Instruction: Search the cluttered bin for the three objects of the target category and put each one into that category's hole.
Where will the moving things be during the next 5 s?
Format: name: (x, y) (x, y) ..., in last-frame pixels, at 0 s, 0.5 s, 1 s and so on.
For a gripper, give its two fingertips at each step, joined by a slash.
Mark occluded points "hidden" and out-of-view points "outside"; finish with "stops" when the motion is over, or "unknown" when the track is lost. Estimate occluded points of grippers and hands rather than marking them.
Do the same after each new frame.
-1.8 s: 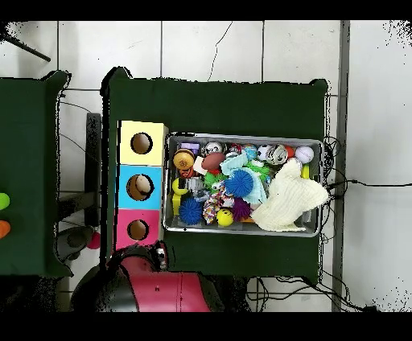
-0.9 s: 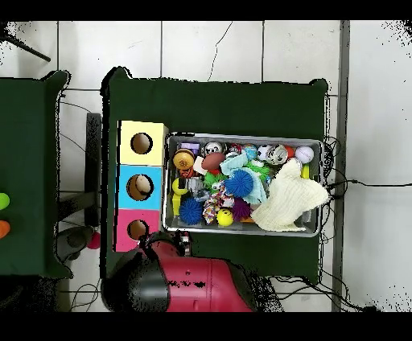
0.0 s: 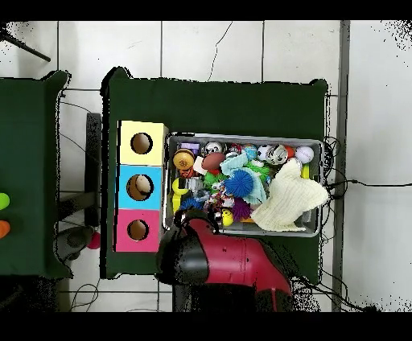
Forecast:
gripper: (200, 204)/(214, 203) (203, 199)/(216, 198) (205, 210)/(218, 208) (207, 221)/(219, 222) (206, 230)/(217, 235) (207, 228)/(218, 235) (203, 226)/(213, 233) (200, 225)/(209, 231) (198, 222)/(207, 229) stops

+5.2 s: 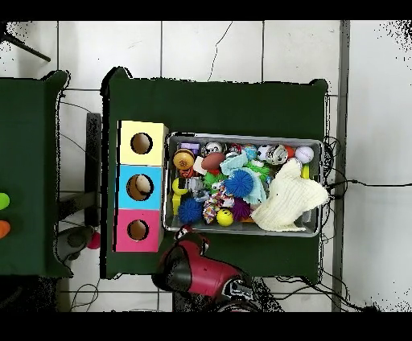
gripper: (195, 224)/(205, 231) (192, 228)/(202, 235) (192, 221)/(203, 227) (196, 216)/(207, 222) (204, 203)/(215, 209) (206, 199)/(217, 204) (205, 195)/(216, 199) (205, 192)/(216, 197) (208, 190)/(215, 193) (209, 189)/(214, 192) (203, 197)/(208, 200)

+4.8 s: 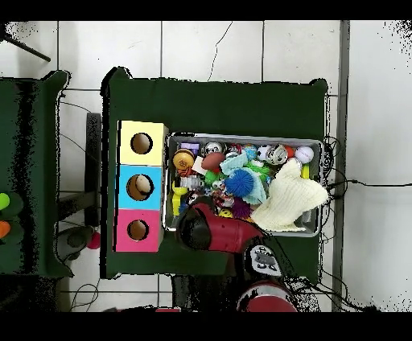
grey toy robot: (190, 183) (187, 181) (184, 179) (182, 178) (182, 178) (183, 178) (187, 178) (190, 179) stops
gripper: (206, 192)/(212, 195) (201, 198)/(206, 201) (202, 193)/(207, 196) (195, 189)/(207, 195) (193, 186)/(204, 191) (190, 187)/(202, 190) (198, 186)/(210, 190) (200, 192)/(212, 195) (202, 189)/(214, 193) (204, 188)/(204, 188) (203, 188)/(203, 188)

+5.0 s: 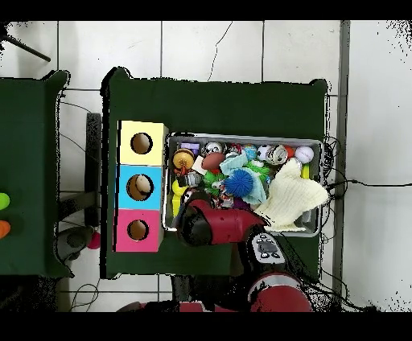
gripper: (203, 188)/(203, 188) (204, 193)/(204, 193) (203, 193)/(209, 194) (199, 192)/(211, 196) (192, 196)/(204, 199) (199, 198)/(211, 201) (199, 201)/(211, 203) (199, 202)/(211, 204) (201, 202)/(212, 204) (202, 201)/(214, 204) (203, 198)/(214, 201)

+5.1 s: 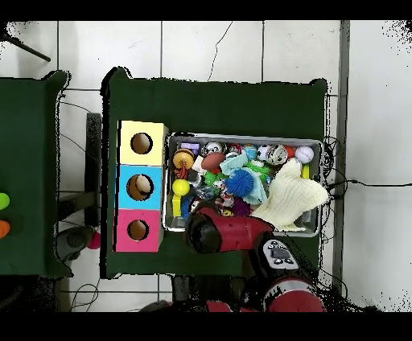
crushed silver-blue can: (205, 192) (203, 192) (202, 193) (203, 194) (203, 194) (203, 194) (205, 193) (210, 191) (214, 190) (216, 189) (215, 186)
multicoloured patterned cloth: (220, 201) (220, 201) (218, 203) (217, 203) (217, 204) (217, 204) (219, 202) (223, 200) (226, 197) (227, 196) (227, 194)
gripper: (203, 197)/(214, 201) (199, 198)/(210, 202) (194, 195)/(204, 201) (191, 198)/(201, 204) (186, 200)/(196, 204) (194, 200)/(205, 204) (199, 198)/(211, 198) (208, 197)/(219, 196) (212, 196)/(223, 194) (214, 196)/(225, 194) (212, 191)/(223, 189)

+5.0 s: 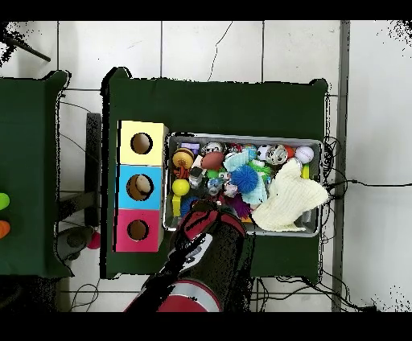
crushed silver-blue can: (215, 186) (215, 180) (215, 179) (215, 177) (216, 173) (221, 168) (225, 161) (228, 158) (228, 157) (229, 159) (229, 161)
brown toy football: (212, 160) (212, 159) (211, 159) (211, 157) (210, 154) (212, 152) (208, 152) (202, 148) stops
gripper: (212, 192)/(223, 189) (211, 185)/(222, 183) (211, 185)/(222, 183) (211, 181)/(219, 180) (214, 172)/(219, 171) (218, 168)/(224, 168) (221, 163)/(227, 162) (226, 159)/(232, 159) (225, 156)/(231, 156) (226, 159)/(232, 160) (227, 165)/(233, 168)

